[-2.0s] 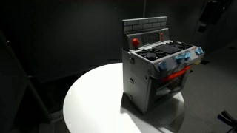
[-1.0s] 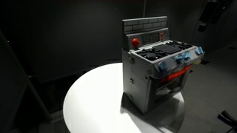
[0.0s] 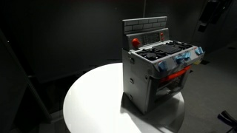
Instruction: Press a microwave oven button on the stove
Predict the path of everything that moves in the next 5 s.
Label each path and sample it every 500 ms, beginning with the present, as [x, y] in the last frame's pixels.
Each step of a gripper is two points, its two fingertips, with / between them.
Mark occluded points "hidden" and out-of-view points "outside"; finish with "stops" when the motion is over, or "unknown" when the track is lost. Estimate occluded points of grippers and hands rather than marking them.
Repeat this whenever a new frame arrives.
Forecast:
black robot gripper: [201, 31]/[213, 23] [201, 31]/[213, 23] [201, 31]/[213, 23] [201, 31]/[213, 23] [201, 31]/[213, 23] [201, 31]/[213, 24] [198, 30]/[210, 23] [191, 28]/[203, 22] [183, 26]/[194, 21] [177, 26]/[189, 21] [171, 26]/[183, 22]

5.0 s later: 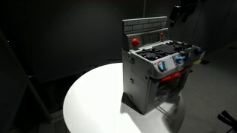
black robot gripper: [171, 26]/[183, 22] [168, 28]/[179, 24] [165, 30]/[176, 25] [164, 32]/[174, 27] [164, 33]/[174, 28] [164, 34]/[174, 29] [164, 34]/[175, 29] [164, 35]/[175, 30] stops

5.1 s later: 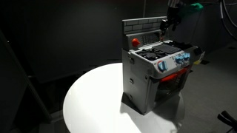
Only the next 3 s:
black robot gripper: [163, 35]/[173, 30] [161, 34]/[171, 29] [160, 29]/[171, 25] [166, 25]/[179, 21] [175, 25]/[190, 20] [185, 25]/[202, 21] [194, 26]/[213, 21]

